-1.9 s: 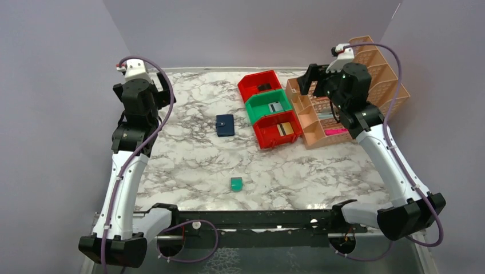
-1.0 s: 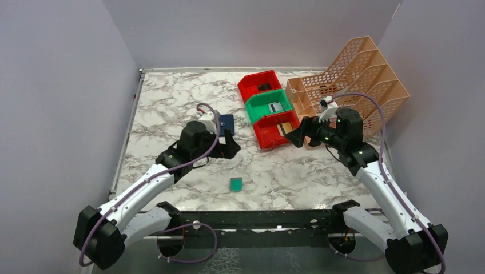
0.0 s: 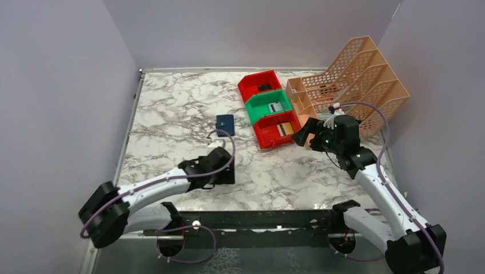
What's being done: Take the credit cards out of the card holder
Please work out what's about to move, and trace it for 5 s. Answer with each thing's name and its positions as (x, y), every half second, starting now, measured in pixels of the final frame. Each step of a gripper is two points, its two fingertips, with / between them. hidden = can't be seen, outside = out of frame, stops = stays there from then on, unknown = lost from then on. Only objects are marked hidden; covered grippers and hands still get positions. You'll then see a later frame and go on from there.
navy blue card holder: (225, 126) (225, 126) (225, 126) (225, 126) (225, 126) (225, 126) (225, 126) (225, 126) (225, 126) (224, 127) (244, 169)
robot's left gripper: (215, 177)/(234, 178) (217, 162)/(235, 161) (222, 169)/(240, 168) (189, 159)/(207, 151) (197, 162)/(216, 155) (173, 161)/(191, 150) (189, 155)/(205, 147) (188, 145)/(206, 139) (179, 146)/(198, 139) (174, 144)/(193, 136) (174, 145)/(193, 137)
robot's right gripper: (292, 136)/(309, 140) (291, 138)/(308, 143) (290, 141)/(308, 145) (289, 141)/(307, 146) (289, 142)/(307, 146) (289, 141)/(307, 146) (281, 128)/(298, 133) (269, 108)/(284, 117) (221, 108)/(238, 110) (216, 123)/(231, 117) (232, 162)/(246, 154)

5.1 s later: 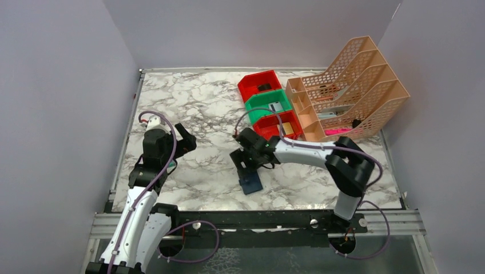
navy blue card holder: (250, 181) (259, 189) stops
red and green three-bin tray: (269, 109) (269, 109) (269, 109) (269, 109) (269, 108) (267, 110) (262, 117) (250, 130) (246, 138) (242, 137) (241, 136)
robot's right gripper: (240, 173)/(254, 165) (249, 149)/(270, 144) (261, 107)/(280, 116) (262, 110)/(275, 120) (261, 112)/(271, 120) (262, 115)/(270, 121) (261, 124)/(270, 128) (254, 140)/(263, 141) (254, 150)/(263, 148) (253, 146)/(261, 142) (247, 144)/(260, 137)

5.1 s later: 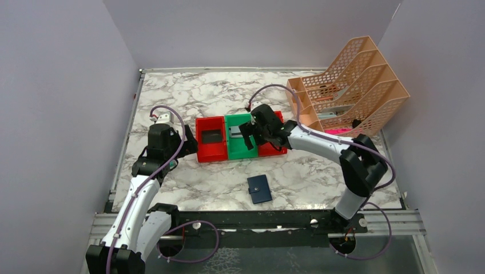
robot's left gripper: (175, 147)/(196, 142) (178, 144)/(199, 140) (217, 158)/(231, 160) (231, 177)/(245, 181) (244, 187)/(254, 190) (248, 186)/(255, 188) (248, 186)/(255, 188) (245, 178)/(259, 183) (245, 180)/(256, 185) (251, 182)/(254, 184) (249, 182)/(251, 183)
robot's right gripper: (246, 143)/(263, 134) (259, 169)/(274, 167) (264, 185)/(275, 186) (261, 188)/(269, 189) (261, 190)/(266, 191) (261, 189)/(265, 190) (257, 185)/(266, 188) (260, 184)/(267, 185) (260, 184)/(267, 185) (259, 184)/(263, 185) (260, 183)/(260, 184)

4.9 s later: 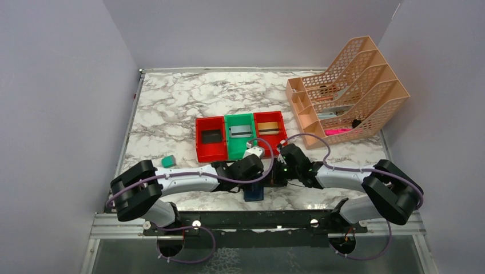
robot's left gripper: (250, 183)/(252, 184) (241, 182)/(250, 186) (249, 183)/(256, 185) (242, 184)/(245, 185) (235, 184)/(246, 188) (243, 185)/(247, 186) (247, 183)/(248, 183) (251, 181)/(251, 181) stops
robot's right gripper: (260, 184)/(260, 184) (261, 184)/(261, 184) (262, 184)/(262, 184) (264, 182)/(264, 182) (264, 182)/(265, 182) (264, 182)/(265, 182) (263, 177)/(269, 179) (260, 176)/(269, 177) (255, 180)/(266, 180) (266, 175)/(269, 175) (270, 177)/(276, 177)

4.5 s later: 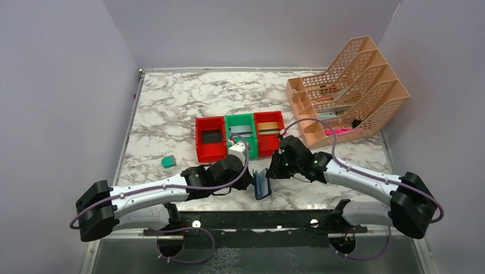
navy blue card holder: (262, 185) (259, 185) (257, 185) stops
robot's left gripper: (252, 179)/(252, 179) (252, 178)/(252, 178) (240, 179)/(240, 179) (233, 184)/(233, 184) (227, 188)/(228, 188) (228, 189)/(228, 189) (229, 189)/(229, 189) (229, 182)/(236, 183) (239, 184)/(241, 184) (241, 188)/(243, 188) (244, 187)/(245, 188)
robot's right gripper: (267, 175)/(269, 175) (270, 177)/(276, 177) (256, 181)/(261, 181) (253, 186)/(259, 187) (251, 186)/(257, 187) (245, 184)/(250, 185) (240, 188)/(244, 188) (241, 188)/(245, 189) (243, 188)/(246, 188) (246, 184)/(248, 184) (263, 180)/(267, 180)

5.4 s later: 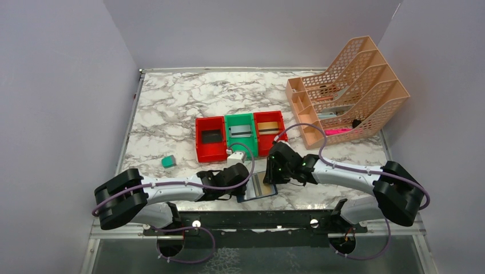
robot's right gripper: (264, 181)/(270, 181) (260, 183)/(263, 183) (254, 182)/(257, 182) (249, 184)/(252, 184) (245, 188)/(249, 188) (247, 187)/(250, 187) (256, 181)/(259, 181) (257, 184)/(262, 183) (256, 186)/(260, 187) (255, 186)/(258, 187) (253, 188)/(255, 188)

